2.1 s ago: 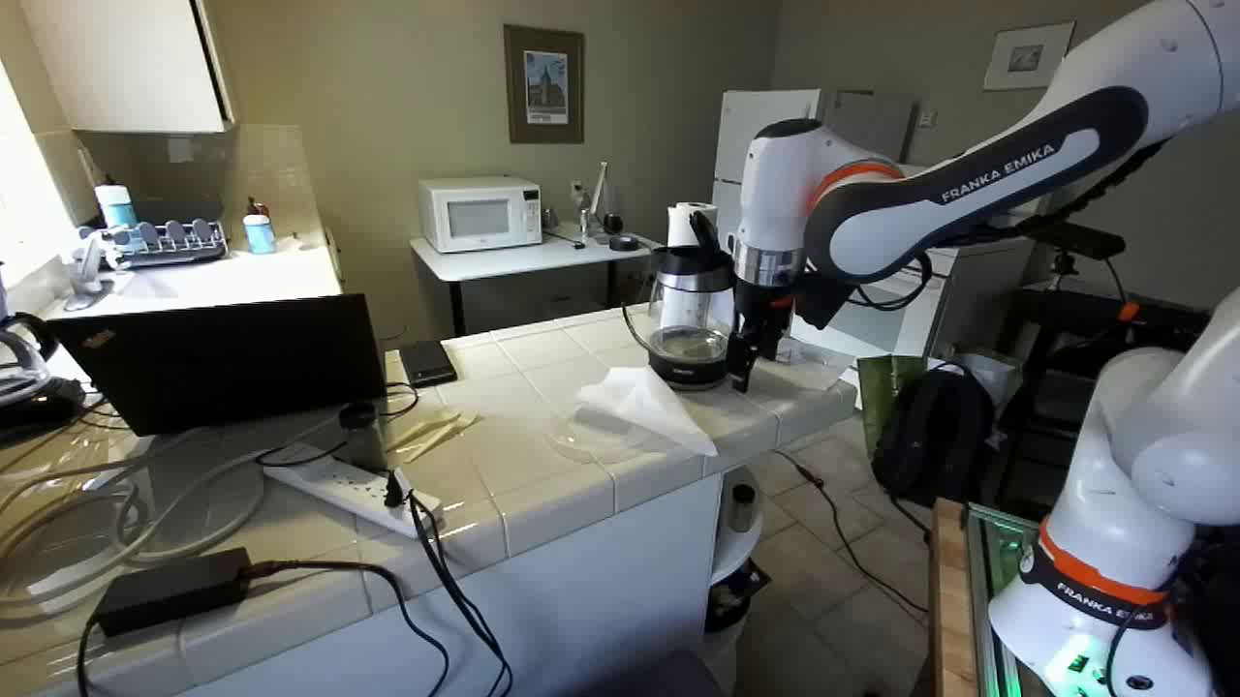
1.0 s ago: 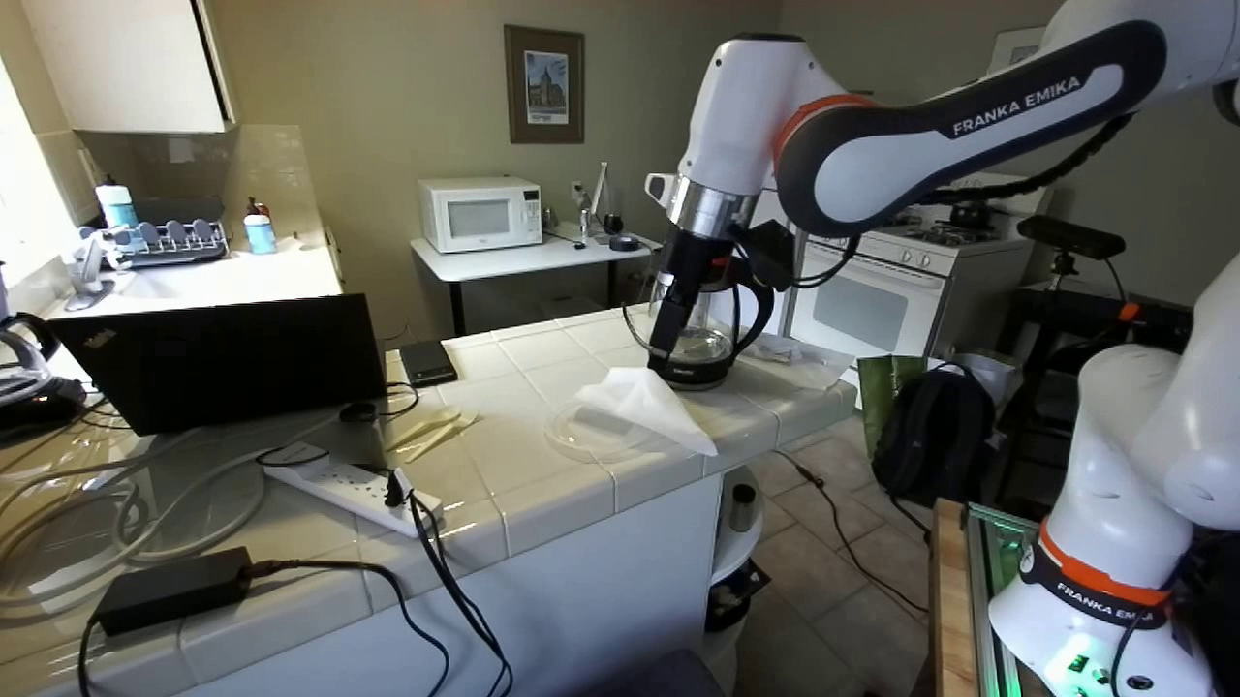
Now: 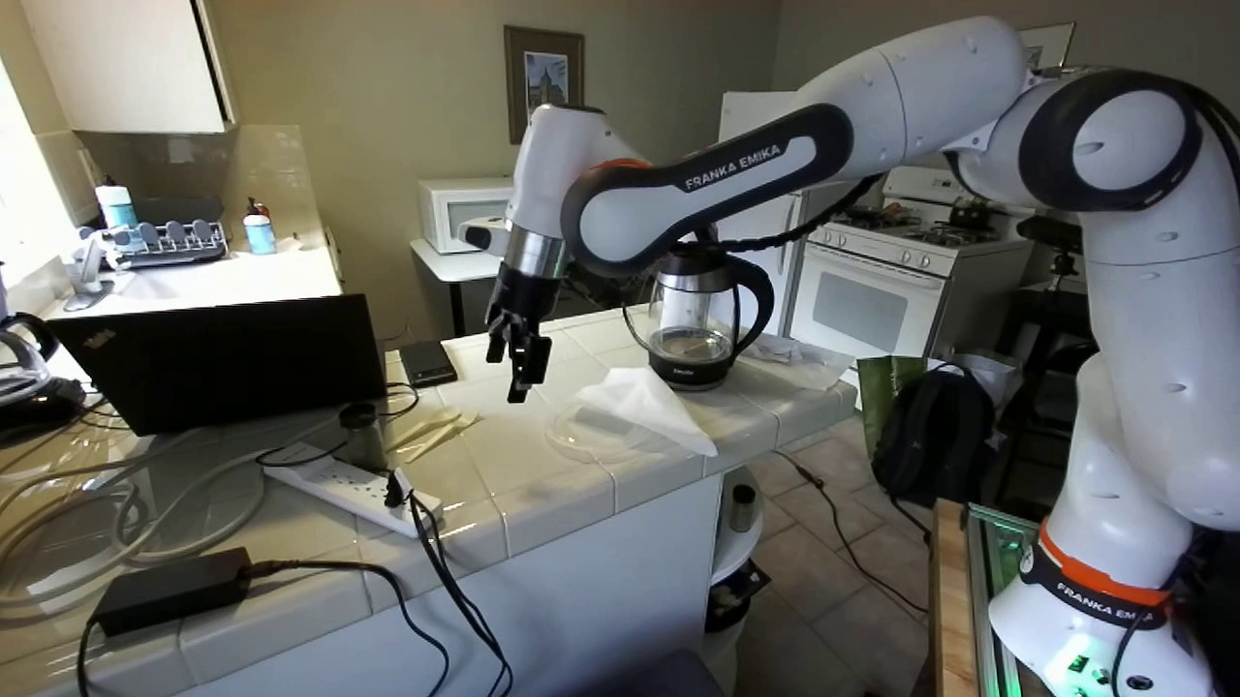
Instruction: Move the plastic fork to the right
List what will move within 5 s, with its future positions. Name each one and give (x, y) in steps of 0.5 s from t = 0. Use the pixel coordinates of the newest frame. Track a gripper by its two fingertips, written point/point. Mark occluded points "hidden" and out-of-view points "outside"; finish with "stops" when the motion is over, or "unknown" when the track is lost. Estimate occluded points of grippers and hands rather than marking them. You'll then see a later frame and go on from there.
cream plastic fork: (442, 436) (442, 436) (442, 436) (442, 436) (442, 436) (442, 436) (445, 436) (451, 426) (453, 394) (440, 342) (419, 341)
gripper: (497, 360)/(518, 397) (492, 360)/(512, 397) (480, 368)/(501, 405) (458, 406)/(481, 442) (442, 412)/(470, 444) (446, 425)/(458, 439) (438, 424)/(448, 437) (453, 435)/(456, 439) (455, 387)/(458, 391) (432, 331)/(433, 335) (414, 338)/(414, 343)

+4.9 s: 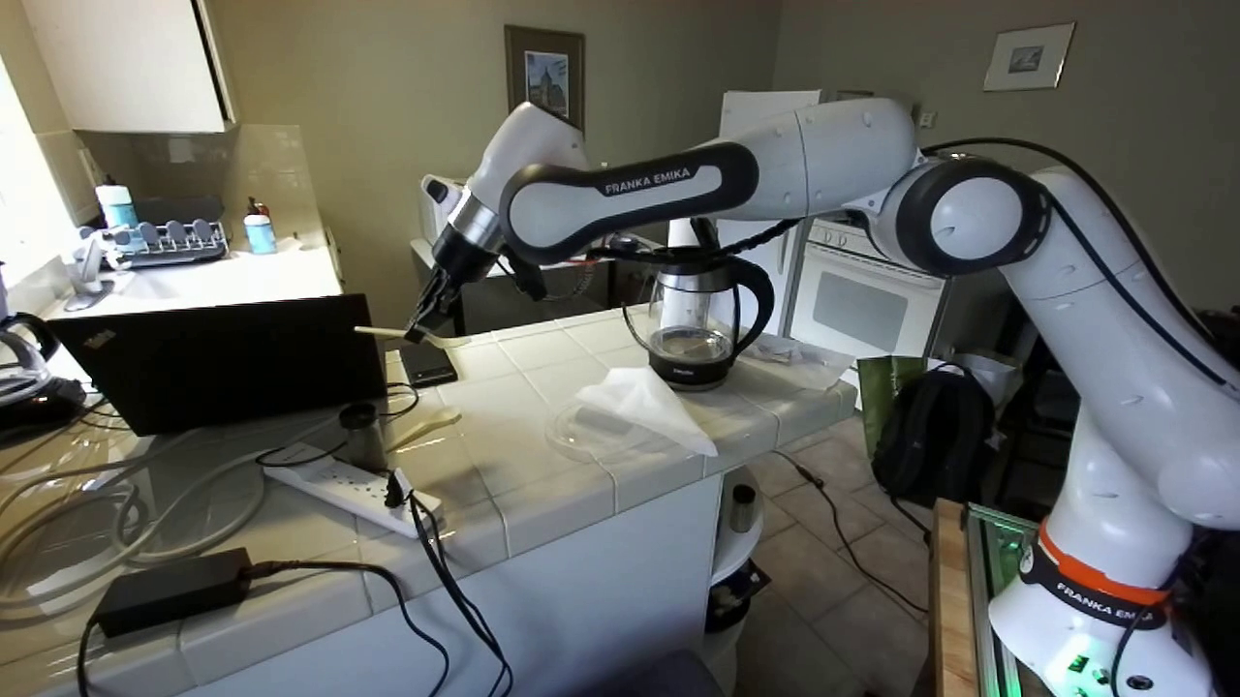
cream plastic fork: (415, 337) (450, 365) (522, 386) (614, 406) (725, 418) (798, 374) (858, 356) (860, 353) (855, 349) (821, 343) (788, 351)
gripper: (413, 334)/(413, 339) (444, 363)/(442, 368) (514, 384)/(511, 388) (611, 406)/(608, 410) (724, 423)/(722, 427) (797, 373)/(793, 375) (856, 355)/(853, 357) (857, 351)/(854, 353) (855, 348)/(852, 350) (818, 340)/(815, 343) (783, 350)/(779, 352)

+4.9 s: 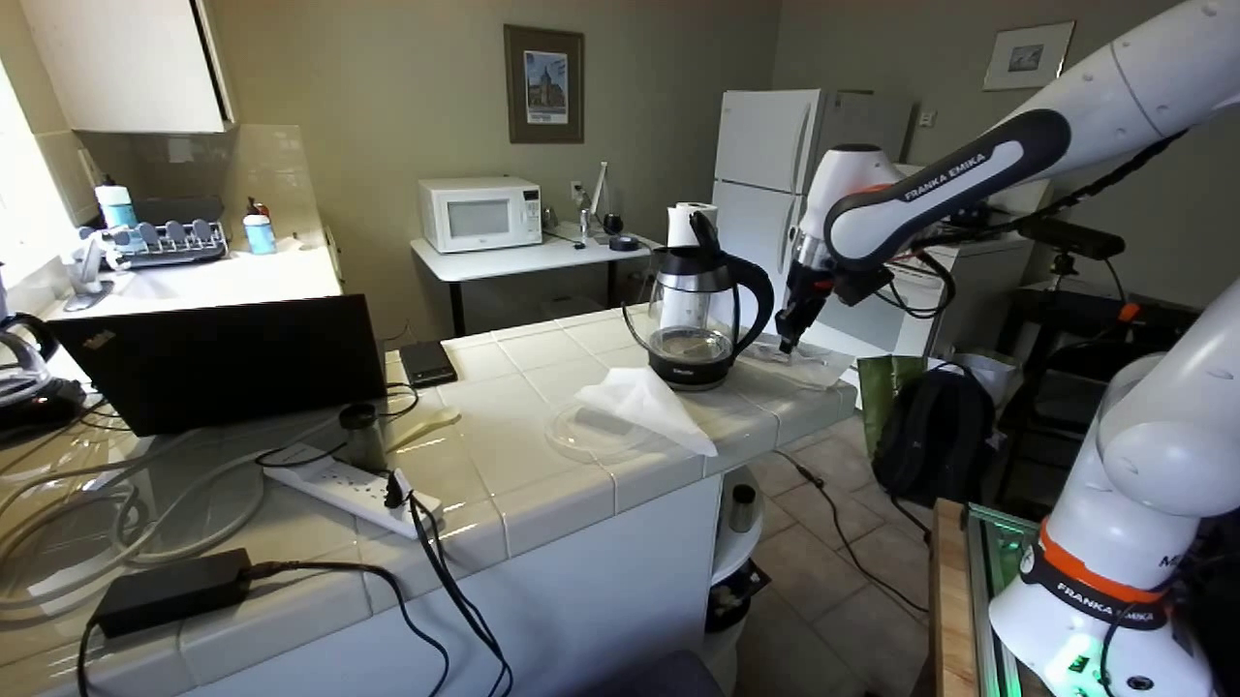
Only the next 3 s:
cream plastic fork: (790, 350) (770, 358) (768, 366) stops
gripper: (787, 349)/(784, 351) (767, 357)/(764, 359) (764, 360)/(761, 363) (777, 354)/(763, 368) (822, 329)/(809, 348) (876, 309)/(868, 324) (901, 292)/(898, 306)

